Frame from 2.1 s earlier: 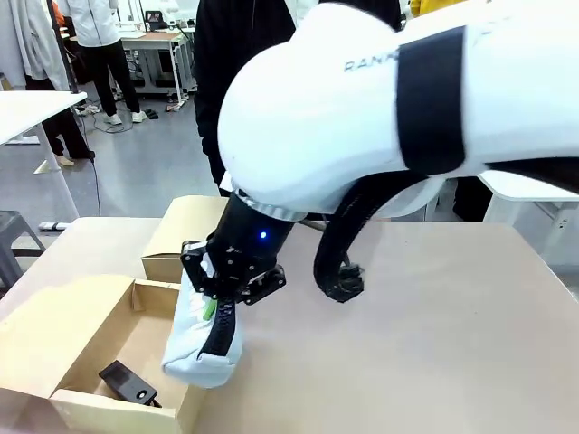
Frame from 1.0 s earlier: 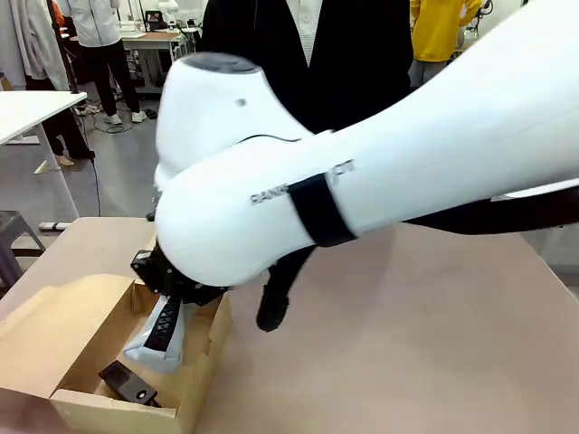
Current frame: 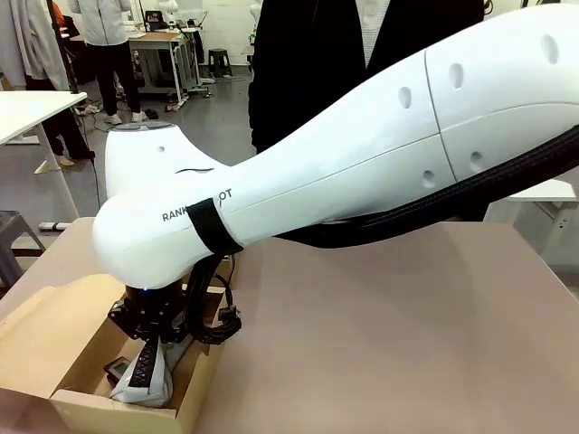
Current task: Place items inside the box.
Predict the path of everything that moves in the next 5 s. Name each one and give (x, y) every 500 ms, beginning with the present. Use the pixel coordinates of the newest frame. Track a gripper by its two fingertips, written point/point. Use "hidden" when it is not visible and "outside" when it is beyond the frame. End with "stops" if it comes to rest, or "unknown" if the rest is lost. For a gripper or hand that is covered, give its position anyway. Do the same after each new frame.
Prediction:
robot's left gripper: outside outside outside outside outside outside outside outside outside outside (11, 218)/(28, 210)
robot's right gripper: (159, 358)/(156, 358) (176, 356)/(134, 353) (179, 342)/(128, 334) (259, 322)/(195, 306) (259, 330)/(195, 314) (350, 256)/(308, 207) (544, 237)/outside (518, 298)/(525, 250) (542, 290)/(563, 236) stops

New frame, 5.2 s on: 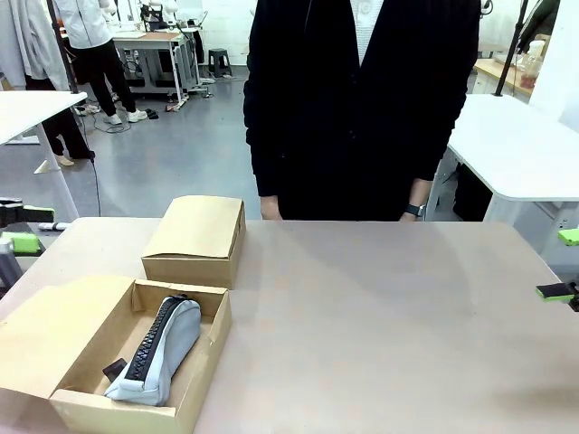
light gray pencil case with black zipper: (157, 352) (157, 352) (157, 352) (157, 352) (157, 352) (157, 352) (157, 352) (159, 352) (164, 354) (170, 356) (172, 358)
cardboard box with hinged lid: (116, 356) (116, 356) (116, 356) (116, 356) (116, 356) (116, 356) (116, 356) (116, 355) (120, 351) (123, 346) (132, 348)
small black rectangular device: (130, 382) (130, 382) (130, 382) (130, 382) (130, 382) (130, 382) (130, 382) (131, 383) (137, 384) (143, 385) hidden
robot's left gripper: (35, 242)/(51, 214) (37, 271)/(54, 227) (38, 270)/(56, 229) (1, 297)/(31, 254) outside/(22, 273) (3, 340)/(28, 303) (3, 344)/(28, 307) (14, 341)/(40, 305) (26, 324)/(56, 288) (21, 299)/(55, 262) (24, 303)/(65, 260)

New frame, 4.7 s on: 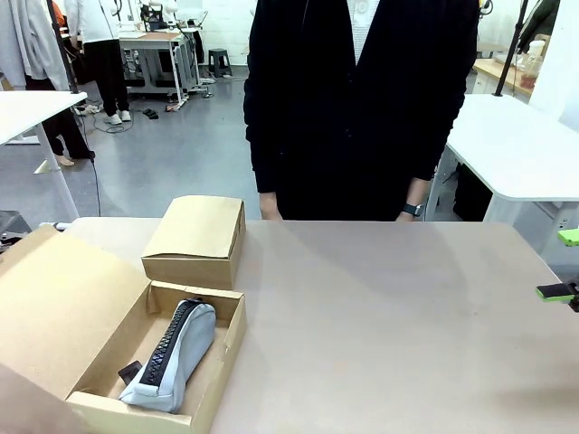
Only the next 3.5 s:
cardboard box with hinged lid: (124, 344) (138, 350) (151, 355) (162, 359) stops
robot's left gripper: (18, 298)/(57, 258) (37, 317)/(78, 270) (116, 350)/(153, 304) (144, 355)/(178, 311) (139, 346)/(173, 302) (60, 297)/(103, 262) (17, 251)/(37, 260) (21, 250)/(41, 256)

